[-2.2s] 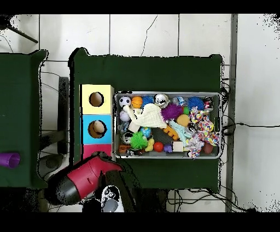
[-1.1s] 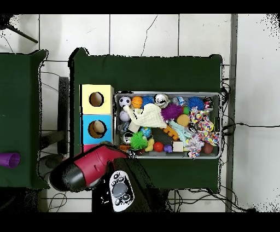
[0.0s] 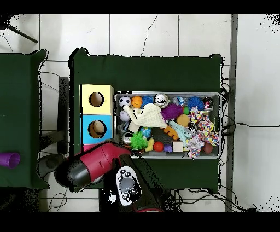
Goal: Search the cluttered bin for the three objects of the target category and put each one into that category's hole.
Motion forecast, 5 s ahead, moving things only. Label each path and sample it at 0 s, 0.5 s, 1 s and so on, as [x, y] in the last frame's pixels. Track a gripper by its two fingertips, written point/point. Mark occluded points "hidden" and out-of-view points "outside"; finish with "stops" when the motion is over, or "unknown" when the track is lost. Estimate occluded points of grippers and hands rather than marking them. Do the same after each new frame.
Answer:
orange striped tiger plush: hidden hidden [94, 151] [99, 150] [101, 152] [97, 158] stops
gripper: [99, 158]/[99, 158] [99, 154]/[99, 154] [101, 152]/[101, 152] [106, 152]/[106, 151] [106, 156]/[106, 156] [102, 163]/[102, 163] [100, 164]/[100, 164] [99, 165]/[99, 165] [96, 168]/[102, 162] stops

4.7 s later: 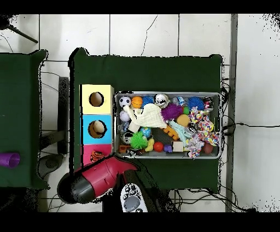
gripper: [96, 168]/[103, 162] [96, 165]/[103, 159] [102, 159]/[102, 159] [103, 159]/[103, 159] [102, 162]/[102, 162] [96, 164]/[96, 164] [86, 166]/[86, 166] [80, 159]/[80, 159] [80, 157]/[80, 157] [85, 153]/[85, 153] [86, 152]/[86, 152]

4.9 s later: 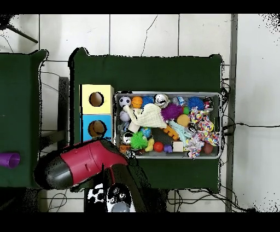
gripper: [86, 152]/[86, 152] [89, 151]/[89, 151] [90, 150]/[90, 150] [92, 147]/[92, 147] [93, 147]/[93, 147] [93, 147]/[93, 147] [93, 143]/[93, 143] [95, 142]/[95, 142] [96, 139]/[96, 139] [98, 134]/[98, 134] [99, 132]/[99, 132]

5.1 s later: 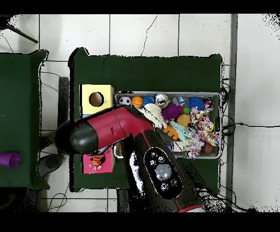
gripper: [99, 131]/[99, 131] [101, 135]/[101, 135] [106, 140]/[106, 140] [107, 146]/[107, 146] [107, 155]/[107, 155] [99, 159]/[99, 159] [90, 162]/[90, 162] stops

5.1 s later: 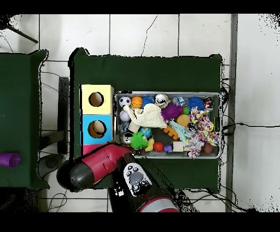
gripper: [92, 160]/[92, 160] [92, 160]/[92, 160] [94, 161]/[94, 161] [94, 166]/[94, 166] [93, 165]/[93, 165] [95, 160]/[95, 160] [95, 152]/[95, 152] [95, 151]/[95, 151] [95, 151]/[95, 151] [94, 146]/[94, 146] [90, 143]/[90, 143]

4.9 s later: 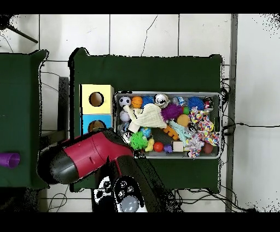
gripper: [91, 143]/[91, 143] [92, 141]/[92, 141] [100, 134]/[100, 134] [108, 127]/[108, 127] [110, 125]/[110, 125] [110, 126]/[110, 126] [110, 128]/[110, 128] [110, 130]/[110, 130] [111, 140]/[111, 140] [112, 145]/[112, 145] [112, 145]/[112, 145]

